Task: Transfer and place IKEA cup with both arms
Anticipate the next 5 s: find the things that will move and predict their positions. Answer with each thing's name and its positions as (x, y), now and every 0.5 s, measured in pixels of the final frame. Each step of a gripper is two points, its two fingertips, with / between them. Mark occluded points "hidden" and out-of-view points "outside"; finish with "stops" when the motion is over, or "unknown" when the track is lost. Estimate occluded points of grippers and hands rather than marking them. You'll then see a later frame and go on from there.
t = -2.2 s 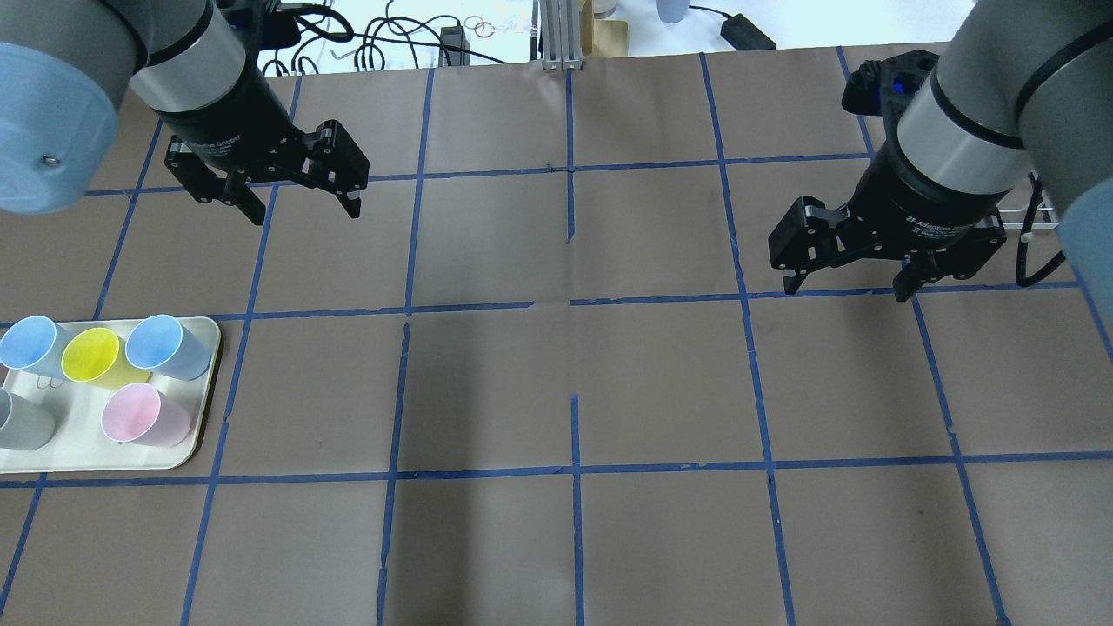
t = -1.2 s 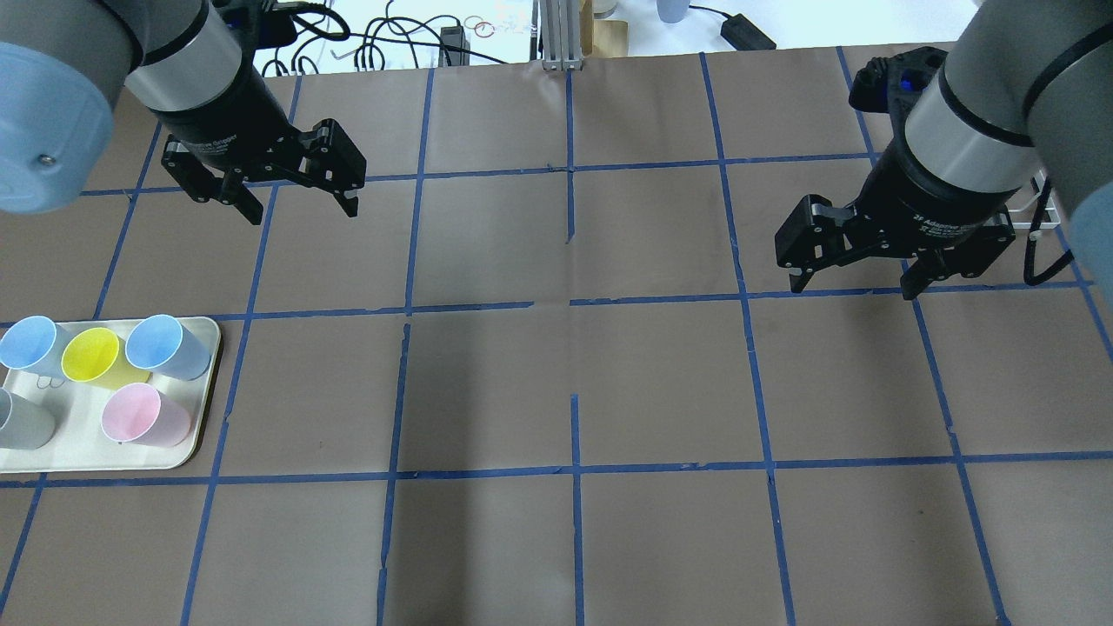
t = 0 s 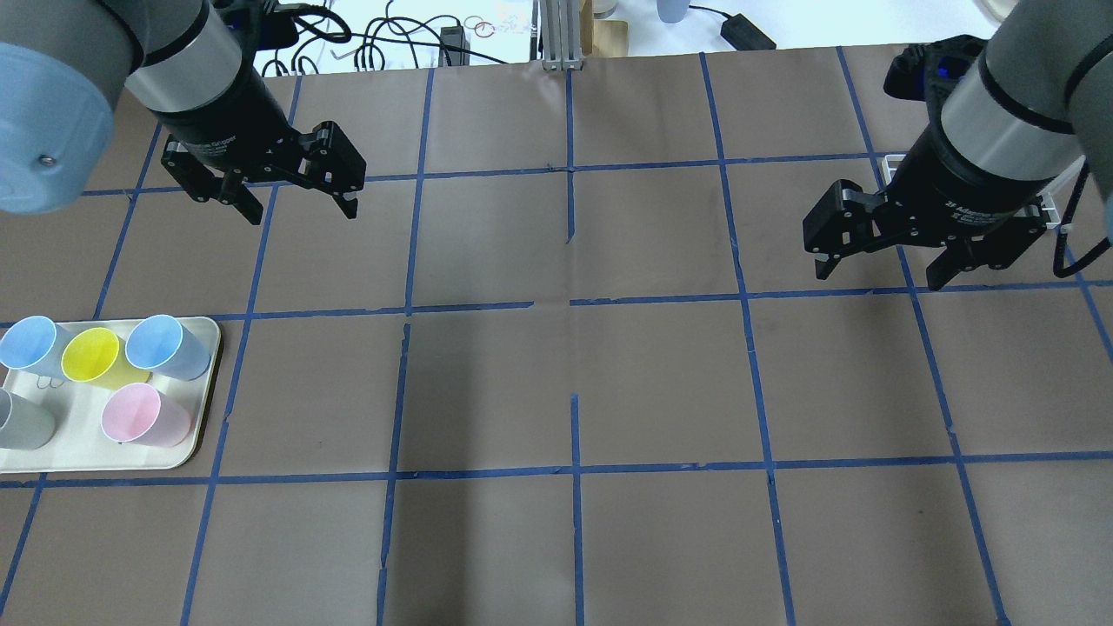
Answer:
robot's right gripper: (825, 270)/(927, 280) (900, 242)/(1000, 247) (944, 200)/(1034, 199) (975, 169)/(1055, 164) (976, 169)/(1050, 161) (963, 171)/(1032, 163) (957, 167)/(1025, 159) (952, 170)/(1019, 163) (946, 168)/(1009, 162) stops

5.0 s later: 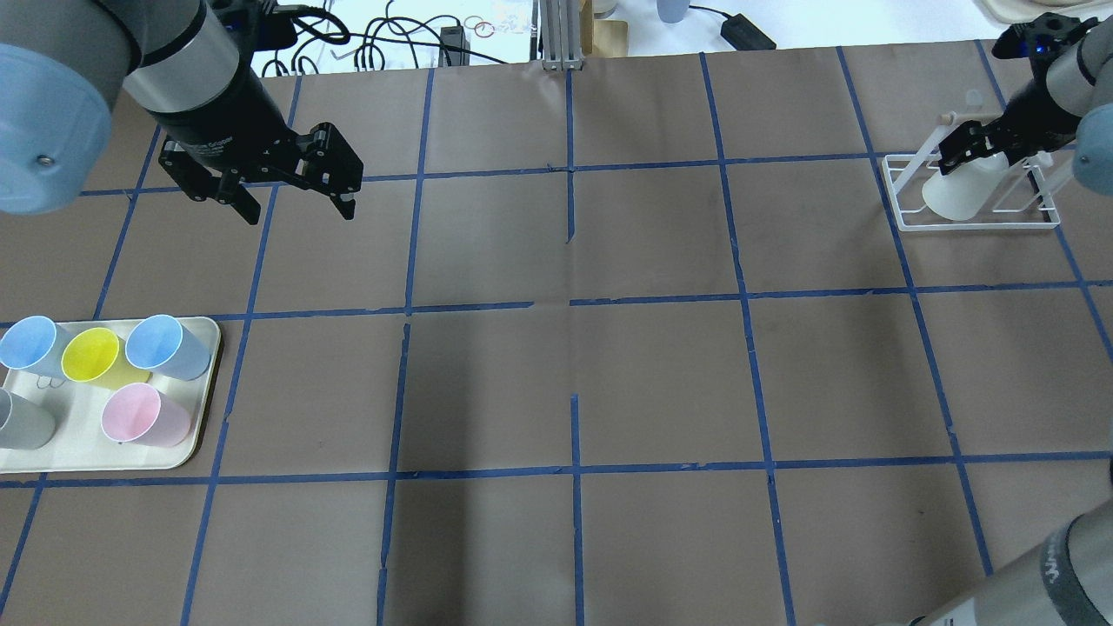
white plastic cup: (962, 186) (966, 183) (979, 176) (999, 164) (1028, 153) (926, 158) (782, 171) (584, 192) (518, 140) (517, 114) (513, 111)
robot's left gripper: (261, 218)/(348, 213) (261, 218)/(348, 213) (261, 218)/(348, 213) (260, 217)/(347, 212) (251, 215)/(330, 211) (243, 241)/(300, 228) (236, 267)/(268, 250) (297, 275)/(308, 246) (372, 221)/(375, 179) (399, 142)/(391, 76) (435, 72)/outside
robot's right gripper: (948, 165)/(1006, 159) (956, 168)/(1002, 163) (971, 157)/(1019, 151) (992, 143)/(1043, 135) (1018, 133)/(1073, 122) (979, 132)/(1034, 120) (768, 141)/(817, 147) (569, 162)/(621, 184) (508, 102)/(545, 152) (540, 63)/(551, 126) (533, 72)/(540, 134)

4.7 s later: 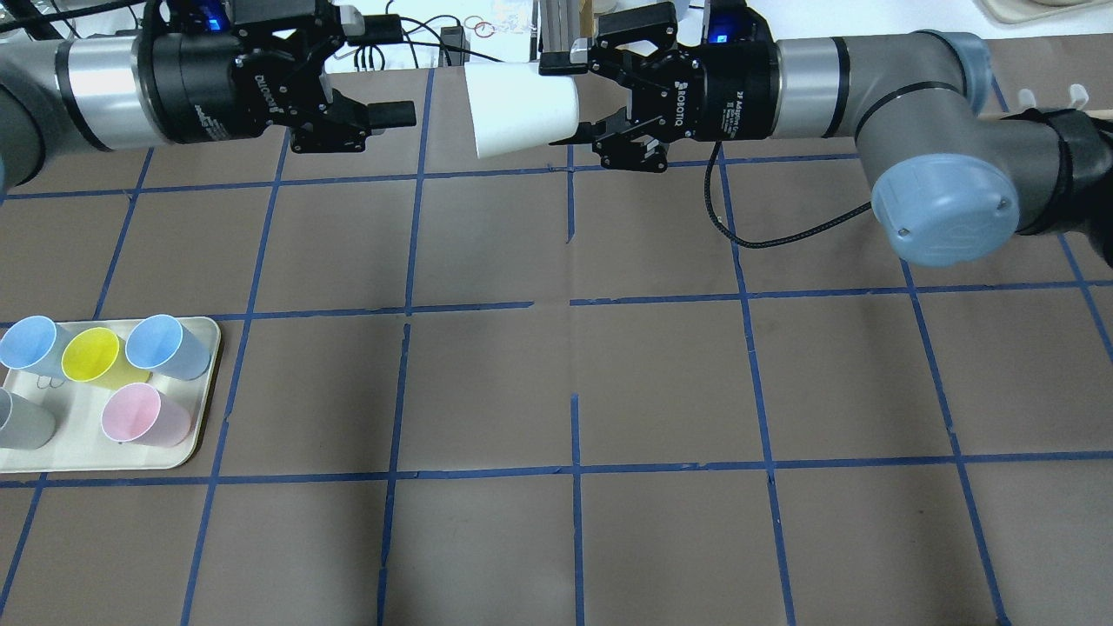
white plastic cup: (522, 110) (508, 111) (493, 113) (490, 115) (489, 118) (483, 118) (429, 168) (316, 232) (157, 285) (50, 325) (25, 363)
robot's left gripper: (417, 111)/(406, 31) (440, 71)/outside (458, 91)/outside (468, 92)/(464, 29) (477, 86)/(477, 74) (477, 82)/(477, 79) (458, 128)/(458, 126) (325, 220)/(326, 219) (170, 286)/(172, 286) (41, 337)/(42, 338) (15, 374)/(15, 376)
robot's right gripper: (541, 69)/(549, 131) (525, 72)/(533, 135) (512, 71)/(520, 136) (511, 73)/(520, 137) (511, 72)/(519, 137) (521, 53)/(532, 148) (578, 12)/(583, 113) (632, 27)/(651, 117) (691, 126)/(746, 190) (774, 204)/(859, 247) (775, 250)/(871, 261)

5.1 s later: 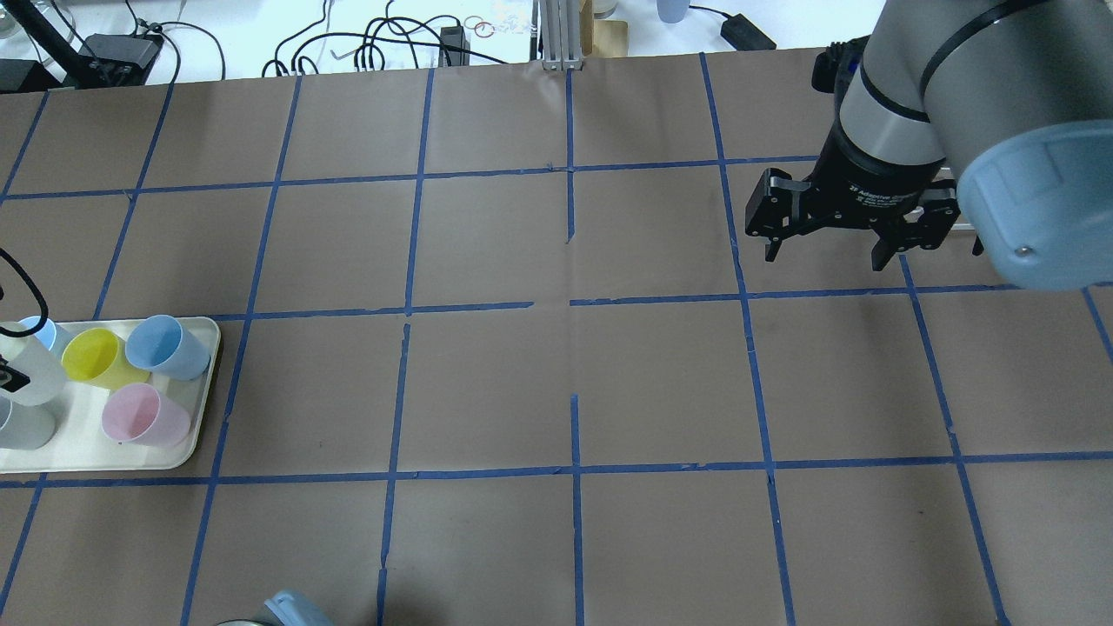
white plastic cup: (24, 370) (34, 407) (46, 415) (59, 419) (70, 423) stops
robot's left gripper: (18, 381)/(19, 383) (31, 414)/(31, 416) (47, 424)/(48, 426) (60, 428)/(61, 429) (66, 428)/(68, 434) (51, 411)/(67, 440) (20, 378)/(51, 414) (9, 332)/(52, 360) (47, 294)/(115, 314) (171, 284)/(258, 288) (271, 269)/(360, 266)
robot's right gripper: (776, 252)/(873, 262) (802, 251)/(899, 262) stops

